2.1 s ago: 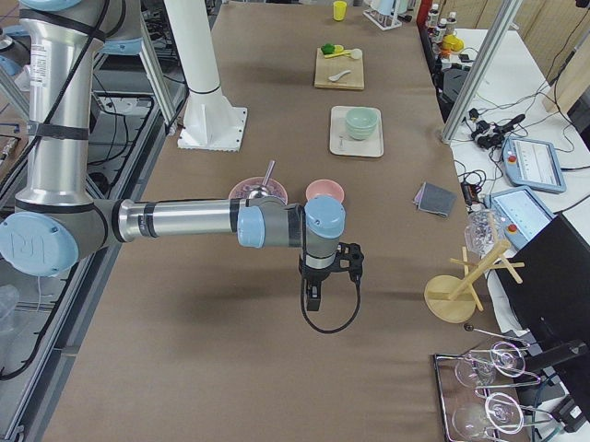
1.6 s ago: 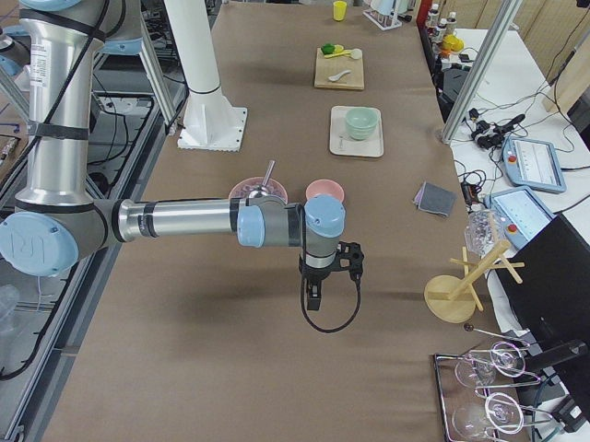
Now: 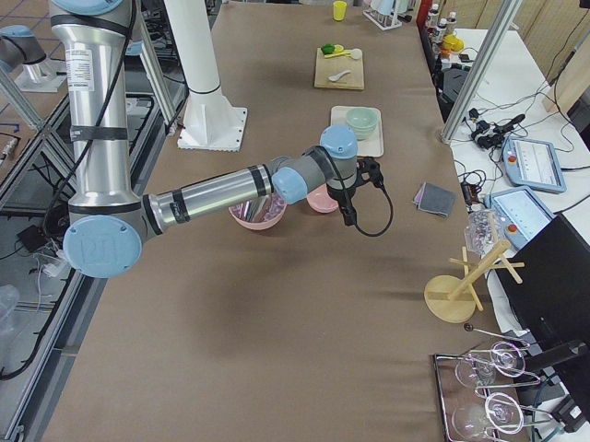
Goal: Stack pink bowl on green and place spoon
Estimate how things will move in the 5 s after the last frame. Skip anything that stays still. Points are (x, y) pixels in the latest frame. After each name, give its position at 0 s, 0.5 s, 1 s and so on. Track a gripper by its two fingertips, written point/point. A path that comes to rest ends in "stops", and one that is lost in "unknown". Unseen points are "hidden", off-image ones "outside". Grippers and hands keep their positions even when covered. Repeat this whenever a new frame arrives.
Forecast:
small pink bowl: (324, 196) (325, 196) (326, 196) (330, 195) (338, 183) (352, 151) (361, 125) (366, 109) (364, 112) stops
robot's right gripper: (338, 198)/(348, 222) (339, 189)/(346, 210) (335, 199)/(338, 213) (334, 206)/(335, 213) (339, 205)/(339, 206) (357, 168)/(357, 169) (362, 131)/(362, 132) (366, 119)/(366, 120) (363, 121)/(363, 121) (361, 123)/(361, 124) (359, 124)/(359, 125)

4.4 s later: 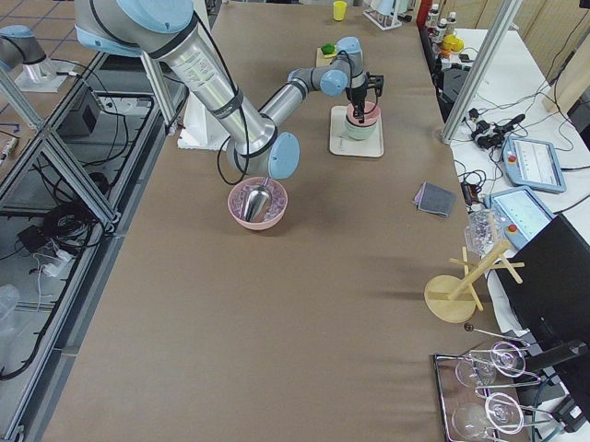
robot's left gripper: outside outside outside outside outside (350, 12)/(349, 18) (343, 39)/(348, 46) (342, 59)/(350, 67) (343, 68)/(351, 75) (343, 72)/(348, 77) (343, 73)/(348, 77)
robot's right gripper: (362, 123)/(362, 123) (359, 124)/(359, 125) (362, 124)/(361, 125) (366, 118)/(364, 131) (378, 117)/(378, 135) (386, 152)/(392, 173) (383, 205)/(392, 229) (365, 258)/(378, 285) (356, 270)/(369, 298) stops

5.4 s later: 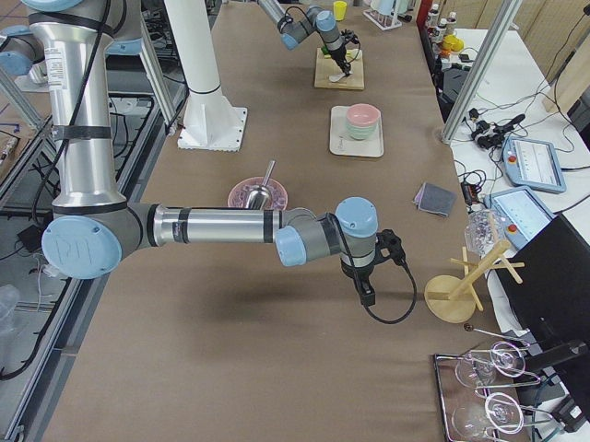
white spoon: (339, 75) (341, 74) (347, 75) (358, 82) (358, 96) (357, 110) stops
robot's left gripper: (344, 74)/(346, 77) (345, 74)/(347, 76) (355, 73)/(357, 74) (370, 81)/(373, 82) (373, 97)/(376, 98) (365, 106)/(368, 108) (362, 107)/(367, 110) (357, 102)/(370, 111) (350, 79)/(356, 91) (351, 31)/(349, 44) outside/(343, 6)
robot's right gripper: (353, 273)/(365, 301) (351, 274)/(363, 303) (346, 280)/(357, 309) (339, 290)/(351, 319) (333, 298)/(344, 328) (332, 299)/(344, 330) (332, 299)/(344, 330) (332, 300)/(343, 330) (328, 303)/(339, 334) (324, 304)/(334, 336) (318, 284)/(326, 316)

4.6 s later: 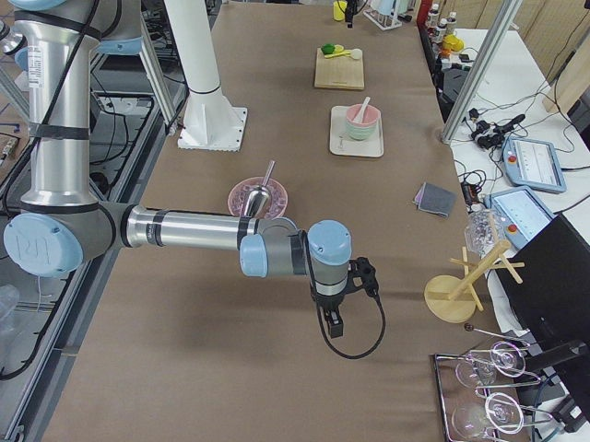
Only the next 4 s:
robot's left gripper: (352, 18)/(348, 31) outside/(340, 4) outside/(334, 1) outside outside stops
robot's right gripper: (323, 299)/(333, 332) (315, 282)/(323, 314) (308, 285)/(315, 317) (310, 283)/(316, 315) (310, 282)/(316, 315) (306, 284)/(312, 317) stops

